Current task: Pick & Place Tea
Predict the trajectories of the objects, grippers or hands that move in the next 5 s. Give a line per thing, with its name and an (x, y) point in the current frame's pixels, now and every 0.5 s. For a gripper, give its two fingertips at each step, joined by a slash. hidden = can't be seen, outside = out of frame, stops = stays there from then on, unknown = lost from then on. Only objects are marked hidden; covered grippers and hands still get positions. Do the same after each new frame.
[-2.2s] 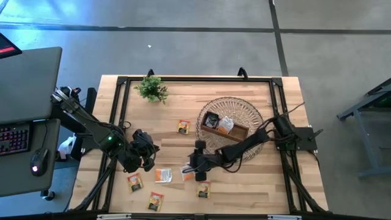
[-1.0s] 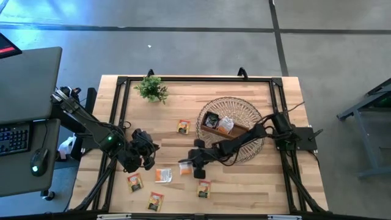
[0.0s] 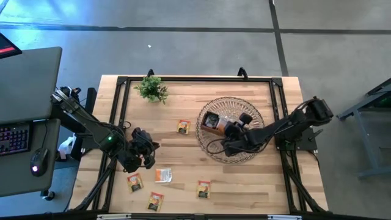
robot's left gripper: (159, 144)/(160, 146) (159, 144)/(160, 146) (159, 145)/(160, 147) (158, 157)/(159, 159) (153, 158)/(154, 159) (149, 157)/(150, 159) (150, 157)/(151, 158) (148, 155)/(149, 156) (145, 150)/(146, 152) stops
robot's right gripper: (228, 121)/(228, 121) (227, 121)/(228, 120) (212, 127)/(215, 121) (184, 155)/(185, 149) (168, 171)/(169, 165) (168, 171)/(171, 166) (168, 174)/(170, 169) (171, 171)/(171, 171) (197, 140)/(197, 140) (219, 119)/(219, 119) (223, 120)/(223, 120)

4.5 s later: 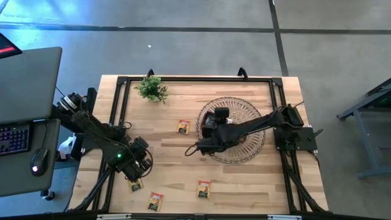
white and orange tea packet: hidden hidden hidden (141, 156) (145, 158) (163, 165) (166, 167) stops
robot's left gripper: (146, 149)/(147, 150) (146, 149)/(147, 150) (146, 149)/(147, 150) (138, 149)/(140, 150) (135, 157)/(137, 157) (167, 163)/(167, 165) (164, 172)/(164, 174) stops
robot's right gripper: (219, 119)/(219, 119) (223, 120)/(223, 120) (221, 120)/(221, 118) (214, 125)/(215, 121) (193, 147)/(193, 143) (180, 155)/(180, 151) (176, 154)/(176, 150) (169, 159)/(170, 155) (169, 155)/(170, 152) stops

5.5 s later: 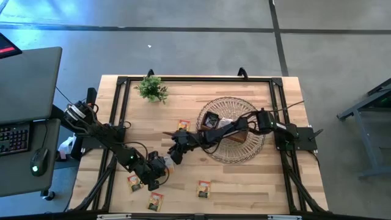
white and orange tea packet: (166, 165) (168, 164) (169, 164) (170, 163) hidden hidden hidden hidden (223, 125) stops
yellow and red tea packet: (203, 189) (203, 189) (203, 189) (203, 189) (203, 189) (203, 189) (203, 189) (203, 189) (203, 189) (203, 189) (201, 181)
robot's left gripper: (164, 173)/(164, 175) (165, 172)/(165, 174) (167, 168)/(168, 170) (167, 168)/(168, 169) (168, 166)/(168, 168) (168, 165)/(169, 167) (169, 165)/(169, 167) (169, 165)/(169, 167) (167, 157)/(167, 158) stops
robot's right gripper: (167, 154)/(169, 151) (168, 157)/(169, 155) (168, 159)/(170, 156) (169, 156)/(169, 155) (192, 127)/(192, 127) (222, 126)/(222, 126) (222, 122)/(222, 122) (217, 125)/(220, 121) (203, 146)/(205, 141) (199, 184)/(198, 178) (200, 179)/(199, 174)

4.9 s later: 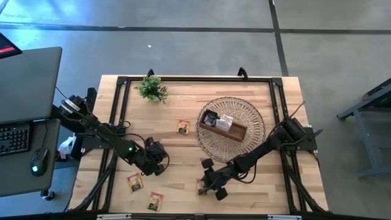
yellow and red tea packet: (202, 188) (194, 152) (194, 153) (194, 154) (193, 156) (192, 159) (192, 162) (192, 164) (191, 168) stops
robot's left gripper: (167, 155)/(168, 156) (168, 154)/(168, 156) (169, 155)/(169, 156) (169, 155)/(169, 156) (173, 157)/(174, 158) (174, 154)/(175, 155) (184, 164)/(184, 165) (188, 158)/(189, 159) (189, 161)/(190, 162) (188, 172)/(188, 174) (188, 169)/(189, 170)
robot's right gripper: (203, 187)/(200, 182) (193, 153)/(195, 148) (195, 156)/(196, 151) (194, 156)/(195, 151) (193, 156)/(194, 151) (195, 161)/(196, 157) (195, 162)/(196, 158) (194, 170)/(195, 166) (192, 165)/(193, 161) (192, 160)/(194, 156) (193, 165)/(195, 162)

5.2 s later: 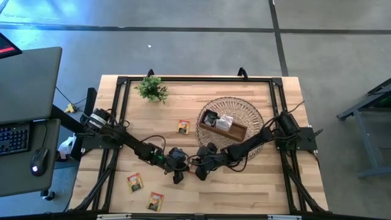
yellow and red tea packet: (193, 167) (195, 166) (195, 166) (195, 166) (195, 166) (195, 167) hidden hidden hidden hidden (238, 128)
robot's left gripper: (189, 167)/(189, 169) (189, 166)/(189, 167) (189, 165)/(189, 166) (189, 165)/(190, 166) (189, 164)/(190, 166) (190, 164)/(190, 165) (191, 161)/(192, 162) (187, 155)/(188, 156) (187, 154)/(187, 156) (186, 154)/(187, 155) (176, 145)/(177, 146)
robot's right gripper: (193, 165)/(195, 162) (197, 162)/(197, 162) (226, 132)/(226, 132) (207, 155)/(208, 153) (199, 164)/(202, 161) (199, 164)/(202, 162) (200, 162)/(200, 162) (215, 141)/(215, 141) (238, 128)/(238, 128) (237, 127)/(238, 125) (205, 138)/(207, 134)

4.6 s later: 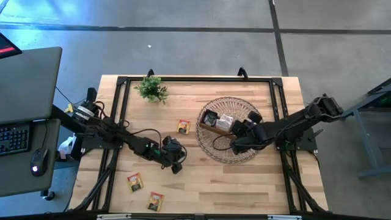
robot's left gripper: (186, 154)/(186, 155) (174, 143)/(175, 145) (170, 138)/(171, 140) stops
robot's right gripper: (237, 127)/(238, 124) (199, 142)/(200, 137) (185, 141)/(185, 137) (185, 135)/(185, 131) (185, 135)/(185, 131) (186, 128)/(186, 127) (183, 136)/(183, 136) (209, 131)/(209, 131) (238, 134)/(238, 134) (240, 132)/(240, 132) (239, 128)/(240, 128)

